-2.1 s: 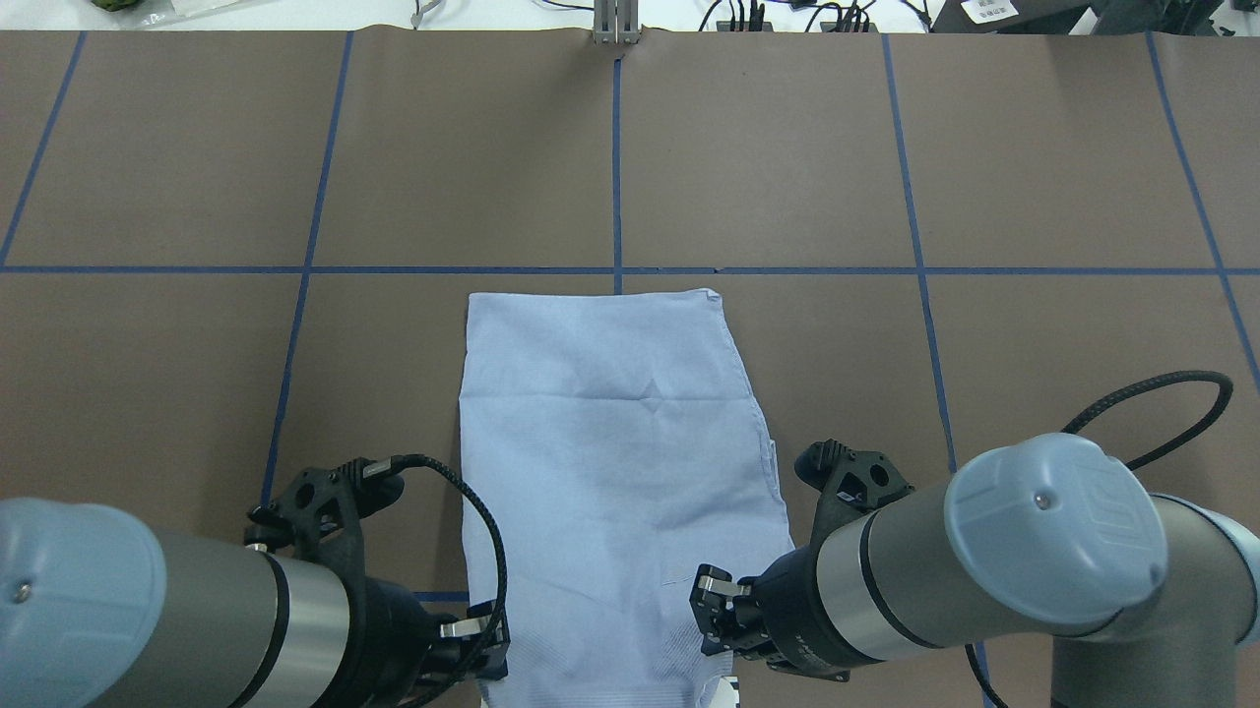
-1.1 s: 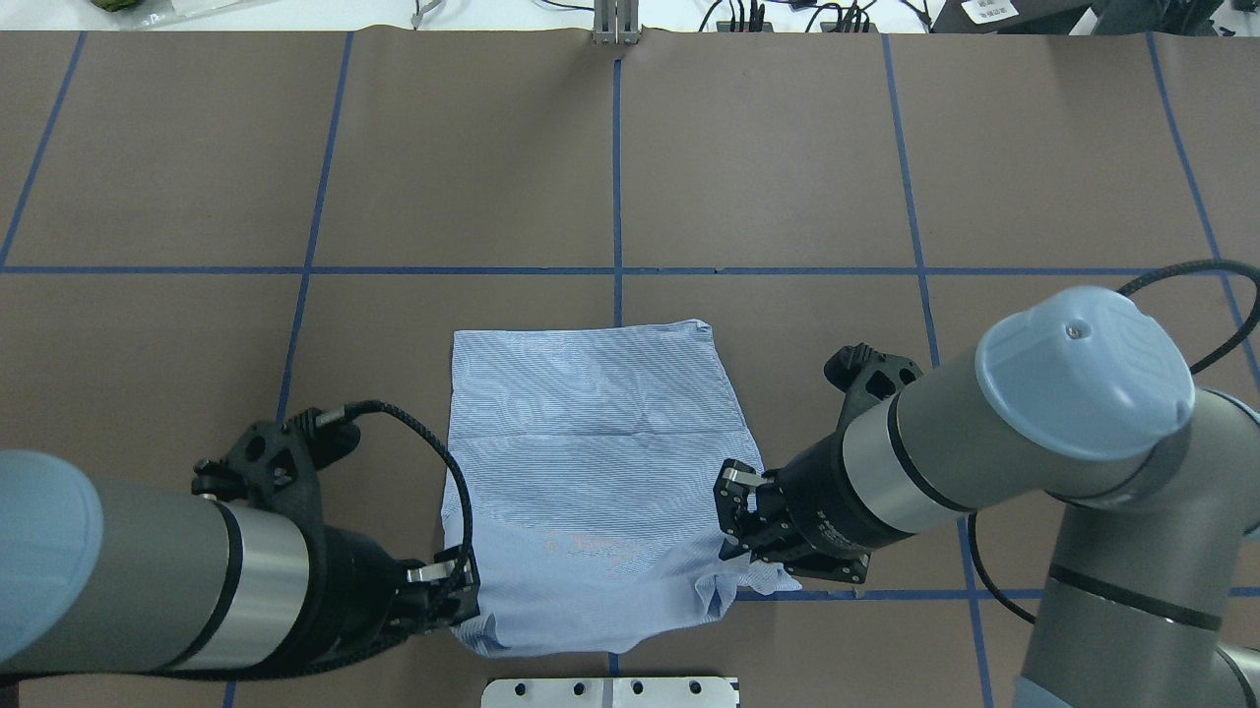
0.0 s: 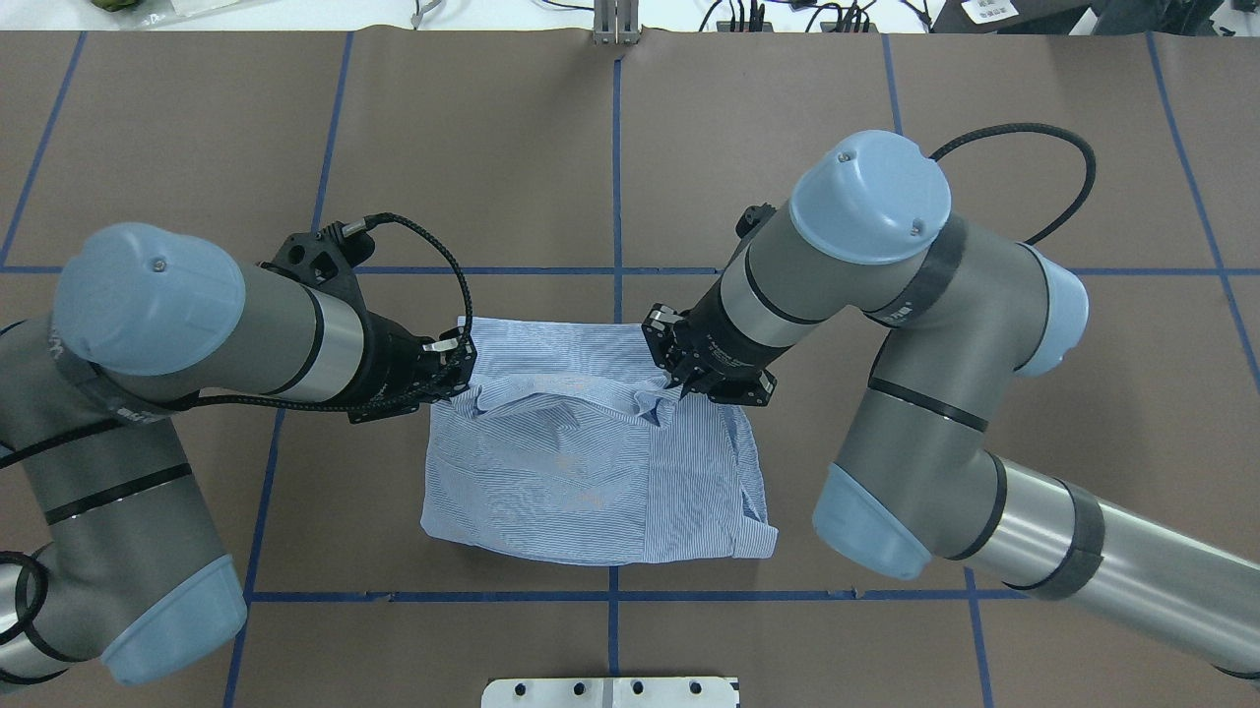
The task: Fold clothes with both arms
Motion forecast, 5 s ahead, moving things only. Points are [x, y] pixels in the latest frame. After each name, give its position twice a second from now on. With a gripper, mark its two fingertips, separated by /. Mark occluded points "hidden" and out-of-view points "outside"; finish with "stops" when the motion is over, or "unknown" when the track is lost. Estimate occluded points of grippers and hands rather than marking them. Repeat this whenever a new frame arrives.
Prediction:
robot's left gripper: [463, 391]/[464, 390] [455, 370]/[456, 369] [462, 362]/[462, 362] [468, 356]/[470, 355] [414, 330]/[464, 301] [360, 303]/[425, 270] [340, 298]/[406, 266] [339, 298]/[405, 266] [335, 294]/[401, 263] [226, 218]/[298, 204] outside/[72, 126]
robot's right gripper: [671, 390]/[675, 393] [657, 363]/[662, 366] [655, 352]/[659, 355] [651, 347]/[655, 349] [640, 311]/[686, 337] [609, 329]/[680, 360] [592, 367]/[664, 375] [621, 320]/[689, 315] [648, 256]/[717, 250] [759, 159]/[834, 153] [981, 125]/[1058, 108]

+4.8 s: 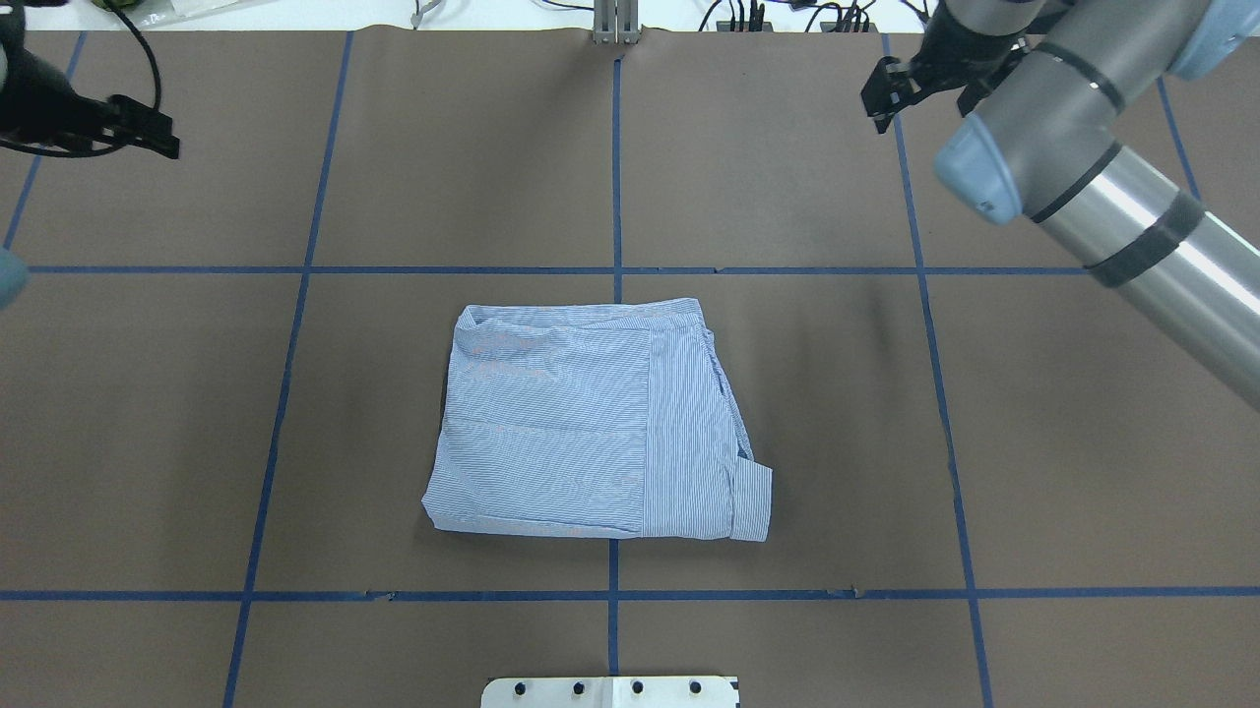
robot's left gripper: [86, 145]/[166, 150] outside outside outside outside stops
robot's right gripper: [888, 129]/[965, 113] [1135, 145]/[1208, 125] outside outside outside outside outside outside outside stops

